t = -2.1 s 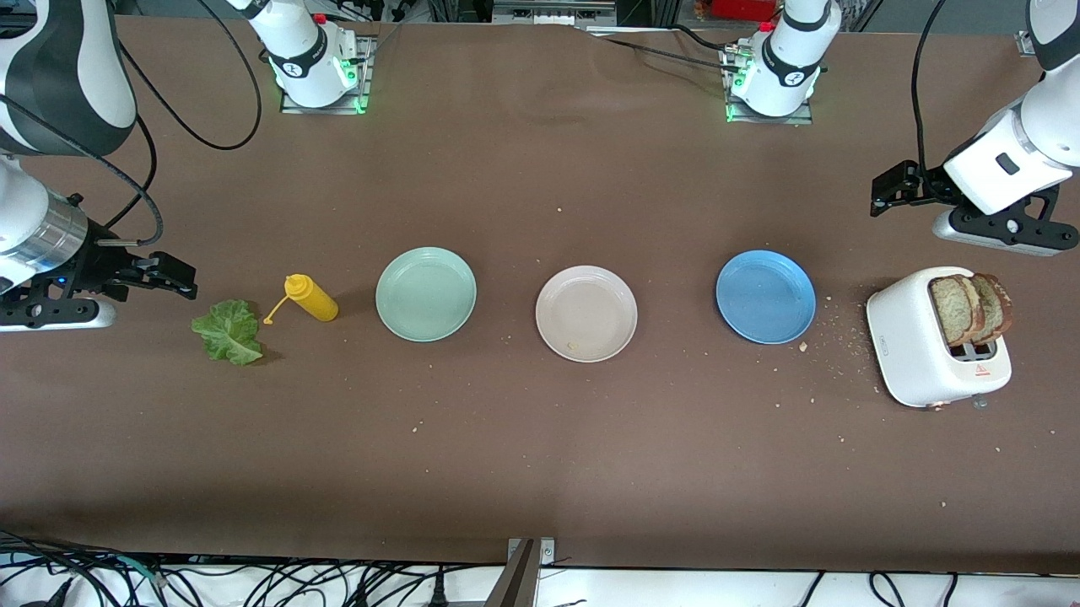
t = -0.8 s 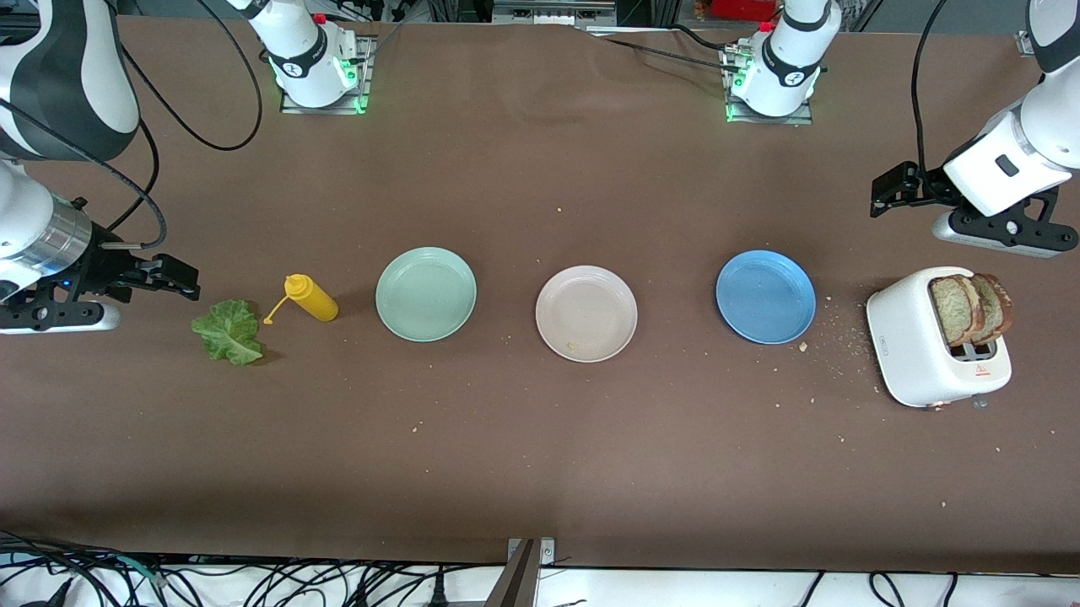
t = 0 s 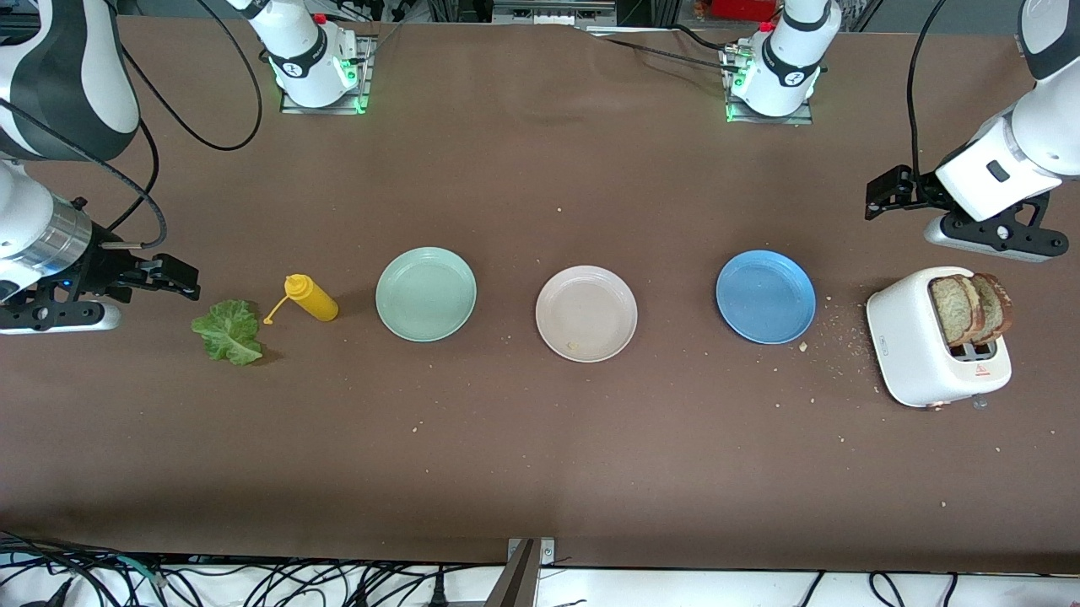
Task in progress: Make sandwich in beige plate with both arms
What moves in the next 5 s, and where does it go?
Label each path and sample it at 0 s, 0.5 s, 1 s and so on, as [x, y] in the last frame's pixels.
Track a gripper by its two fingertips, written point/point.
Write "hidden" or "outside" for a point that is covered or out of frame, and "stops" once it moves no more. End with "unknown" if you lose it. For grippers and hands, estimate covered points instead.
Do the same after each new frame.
robot's left gripper: [870, 213]/[935, 226] [870, 216]/[936, 229] [872, 218]/[937, 230] [892, 227]/[956, 235] [906, 230]/[970, 237] [901, 229]/[965, 237] [901, 236]/[965, 244] [910, 254]/[976, 260] [923, 277]/[991, 283] [951, 309]/[1014, 310] [947, 313]/[1006, 312]

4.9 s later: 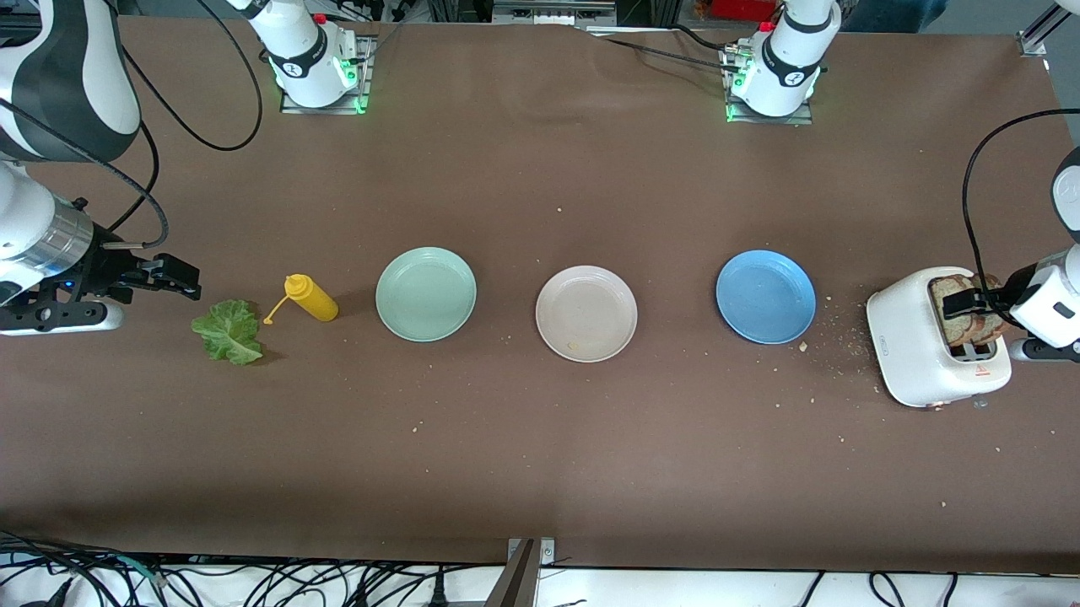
slice of brown bread: [955, 310] [955, 310] [952, 308] [899, 297] [846, 286] [770, 286] [679, 295] [587, 303] [581, 307] [588, 311] [590, 313]
robot's left gripper: [947, 313]/[1007, 313] [950, 313]/[986, 312] [962, 310]/[969, 310] [995, 280]/[1000, 280] [928, 270]/[934, 270] [758, 259]/[762, 262] [670, 278]/[673, 280] [606, 305]/[608, 306] [601, 309]/[603, 310] [607, 313]/[619, 323] [632, 315]/[653, 338]

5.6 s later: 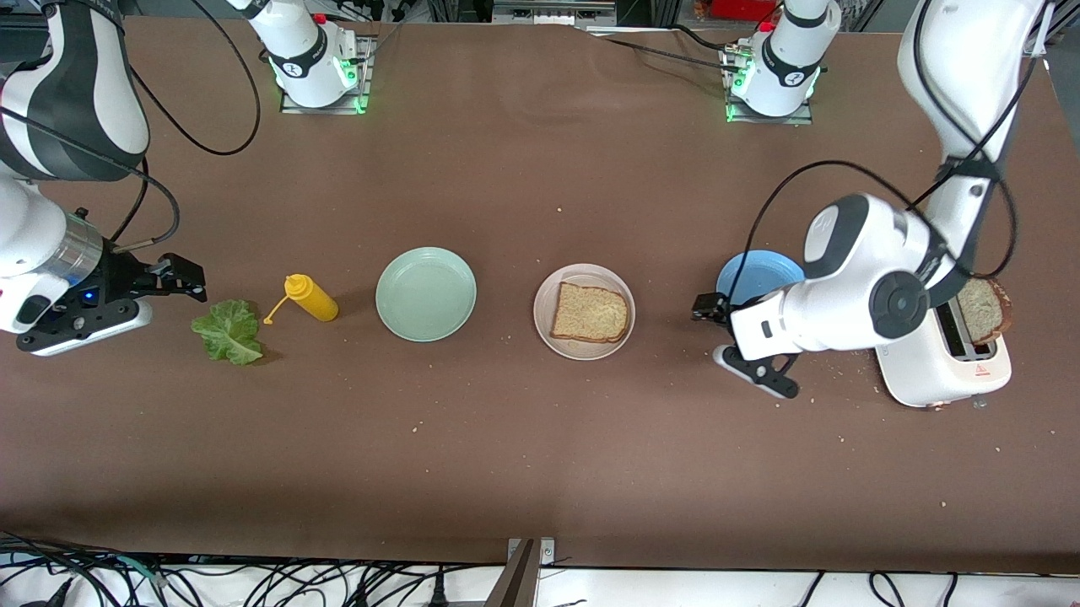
yellow mustard bottle: [310, 298] [310, 298] [310, 298] [310, 298] [310, 298] [311, 298] [311, 298] [312, 298] [312, 302] [321, 318] [351, 339]
robot's left gripper: [696, 315]/[738, 340] [756, 327]/[814, 341] [784, 297]/[848, 306] [773, 271]/[839, 283] [842, 244]/[913, 260] [858, 241]/[931, 257] [869, 240]/[943, 253] [868, 228]/[942, 235] [861, 221]/[933, 229] [852, 219]/[924, 228] [852, 219]/[923, 227]
robot's right gripper: [139, 317]/[200, 297] [155, 325]/[204, 286] [164, 322]/[192, 268] [213, 315]/[220, 263] [254, 312]/[253, 265] [295, 310]/[291, 267] [308, 312]/[304, 269] [316, 312]/[312, 269] [323, 311]/[320, 274] [318, 331]/[318, 316] [331, 349]/[331, 343]

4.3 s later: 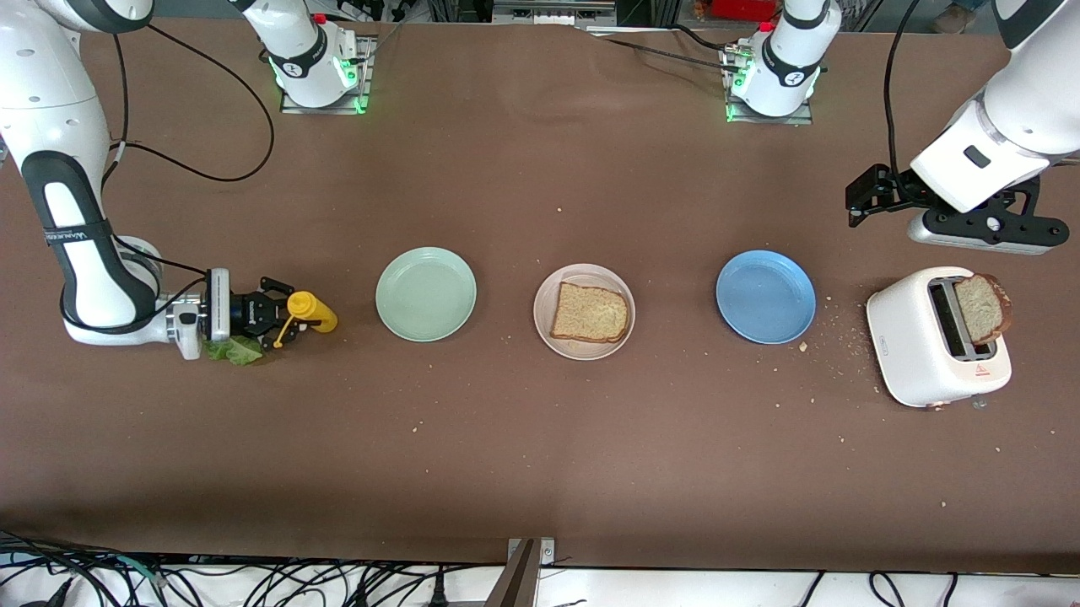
yellow mustard bottle: [312, 312] [342, 332] [373, 352] [440, 348] [472, 335] [501, 326] [512, 323] [521, 322] [467, 347] [395, 337] [317, 318]
robot's right gripper: [321, 320]/[320, 302] [322, 344]/[322, 339] [366, 356]/[367, 350] [421, 349]/[423, 344] [466, 336]/[467, 331] [486, 330]/[486, 326] [501, 327]/[500, 323] [509, 327]/[509, 323] [455, 352]/[457, 346] [365, 353]/[367, 347] [309, 318]/[309, 312]

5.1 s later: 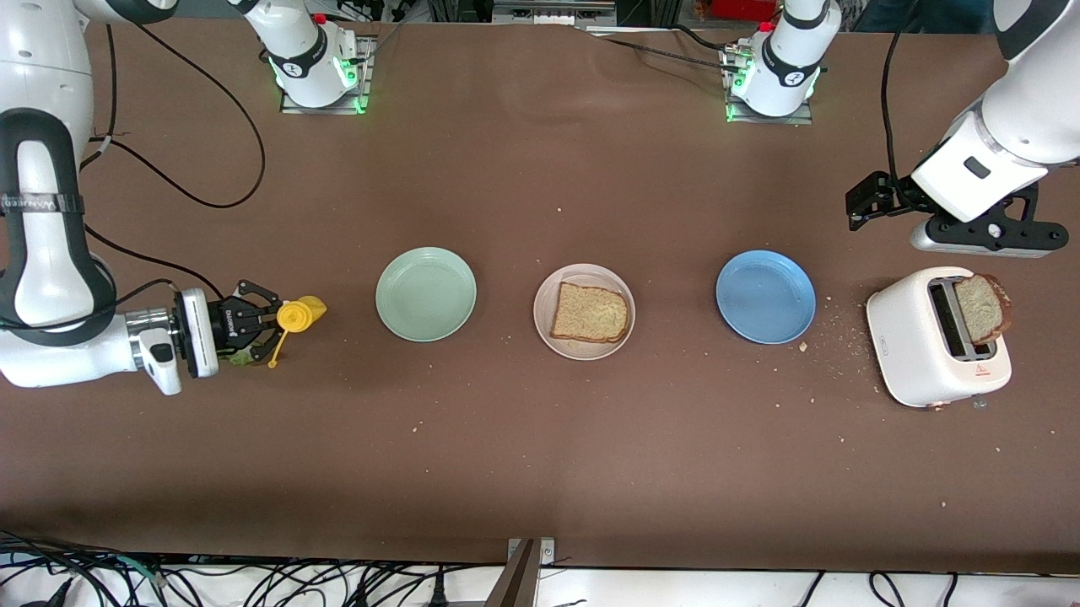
yellow mustard bottle: [300, 314] [295, 292] [307, 292] [310, 288] stops
robot's left gripper: [854, 222]/[924, 227] [873, 224]/[942, 225] [957, 256]/[1026, 253] [977, 280]/[1046, 279] [967, 279]/[1036, 280] [958, 279]/[1026, 280] [944, 279]/[1012, 283] [946, 279]/[1014, 283] [957, 290]/[1025, 292] [949, 290]/[1017, 293] [932, 275]/[998, 280]
robot's right gripper: [310, 311]/[309, 306] [304, 292]/[303, 287] [317, 291]/[316, 286] [321, 291]/[320, 286] [322, 300]/[317, 278] [301, 315]/[293, 274] [247, 319]/[242, 275] [183, 343]/[193, 299] [128, 341]/[161, 298] [132, 342]/[175, 302] [135, 354]/[180, 321]

